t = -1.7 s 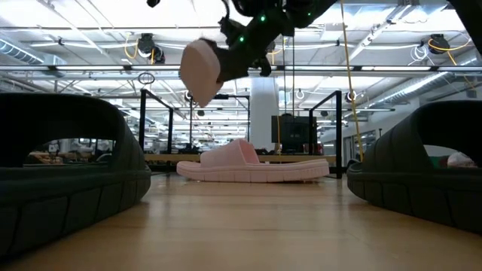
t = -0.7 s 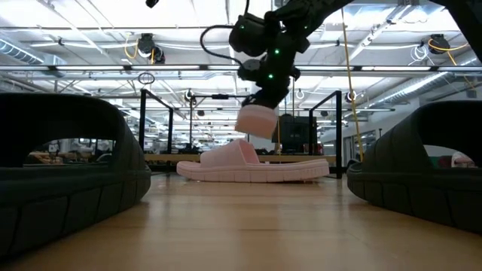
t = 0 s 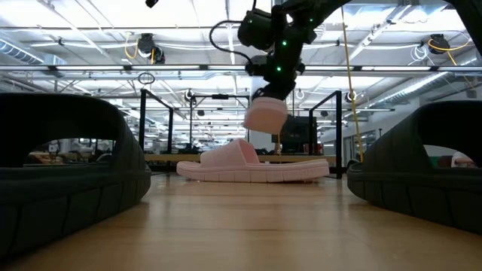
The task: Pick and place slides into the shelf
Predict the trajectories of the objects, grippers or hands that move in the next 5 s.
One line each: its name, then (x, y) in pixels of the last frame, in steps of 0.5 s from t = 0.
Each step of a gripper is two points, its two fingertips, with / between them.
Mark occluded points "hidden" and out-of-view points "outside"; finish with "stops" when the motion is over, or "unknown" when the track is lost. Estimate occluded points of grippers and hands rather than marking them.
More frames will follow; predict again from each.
pink slide sandal: (266, 115) (263, 122) (261, 129) (259, 135) (258, 136) (258, 138) (258, 140) (260, 141) (263, 141) stops
robot's right gripper: (273, 108)/(273, 108) (267, 111)/(267, 111) (267, 122)/(267, 122) (268, 130)/(268, 130) (268, 130)/(268, 130) (268, 131)/(268, 131) (273, 137)/(273, 137) (267, 132)/(267, 132) (269, 131)/(269, 130) (272, 131)/(272, 131) (272, 133)/(272, 133)

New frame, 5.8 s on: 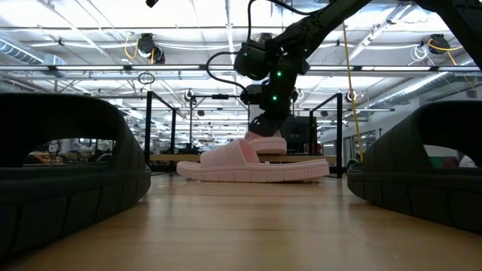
pink slide sandal: (252, 165) (252, 165) (252, 165) (252, 165) (252, 165) (252, 165) (252, 165) (240, 141) (227, 118) (230, 99) (259, 88)
robot's right gripper: (269, 138)/(270, 136) (266, 141)/(269, 137) (263, 130)/(268, 124) (257, 103)/(261, 100) (252, 101)/(247, 99) (251, 121)/(243, 113) (249, 145)/(239, 135) (240, 146)/(236, 140) (227, 121)/(227, 121) (220, 56)/(220, 56) (262, 51)/(262, 51)

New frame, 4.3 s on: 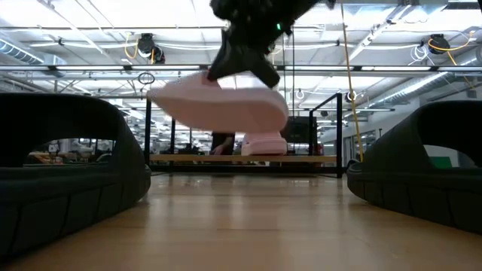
pink slide sandal: (219, 104) (247, 93) (276, 81) (294, 100) (306, 112) (308, 121) (307, 131) (307, 134) stops
robot's right gripper: (209, 76)/(209, 76) (250, 48)/(250, 48) (273, 63)/(273, 63) (292, 86)/(292, 86) (299, 93)/(299, 93) (307, 106)/(307, 106) (305, 114)/(305, 114) (305, 117)/(305, 117) (304, 119)/(304, 119) stops

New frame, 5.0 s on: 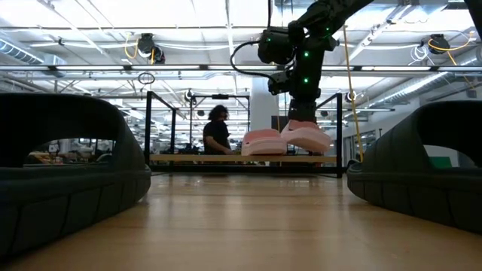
robot's right gripper: (301, 120)/(301, 120) (302, 123)/(302, 123) (303, 130)/(303, 130) (299, 133)/(300, 132) (294, 136)/(294, 134) (293, 138)/(295, 132) (294, 139)/(295, 132) (292, 132)/(293, 124) (296, 89)/(298, 84) (333, 23)/(320, 31) (469, 8)/(410, 31)

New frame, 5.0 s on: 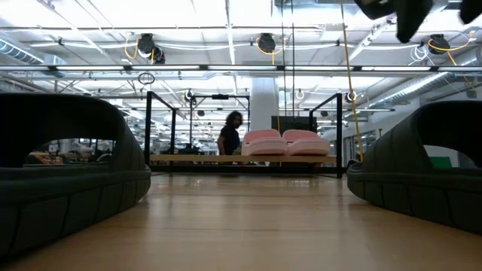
black slide sandal: (426, 170) (426, 170) (426, 171) (426, 171) (425, 169) (424, 167) (423, 166) (421, 164) (417, 158) (375, 76) (283, 47)
robot's right gripper: (469, 8)/(410, 31) outside/(426, 15) outside/(476, 113) outside/(471, 116) outside/(457, 129) outside/(450, 158) (469, 146)/(442, 140) (441, 137)/(424, 131) (412, 127)/(411, 127) (365, 53)/(365, 53) (273, 37)/(273, 37)

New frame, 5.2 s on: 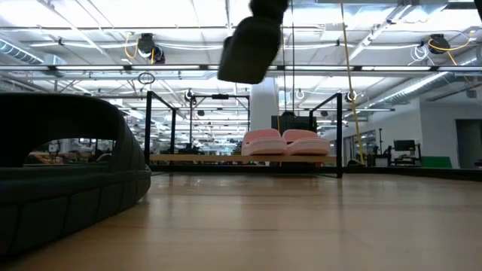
black slide sandal: (249, 50) (229, 70) (219, 98) (215, 118) (217, 124) (221, 131) (225, 138) stops
robot's right gripper: (250, 42)/(250, 42) (231, 59)/(231, 59) (221, 81)/(221, 81) (219, 106)/(219, 105) (221, 117)/(221, 117) (228, 126)/(228, 126) (233, 128)/(233, 128) (233, 129)/(233, 129) (231, 128)/(231, 128) (235, 130)/(235, 130) (233, 131)/(233, 131)

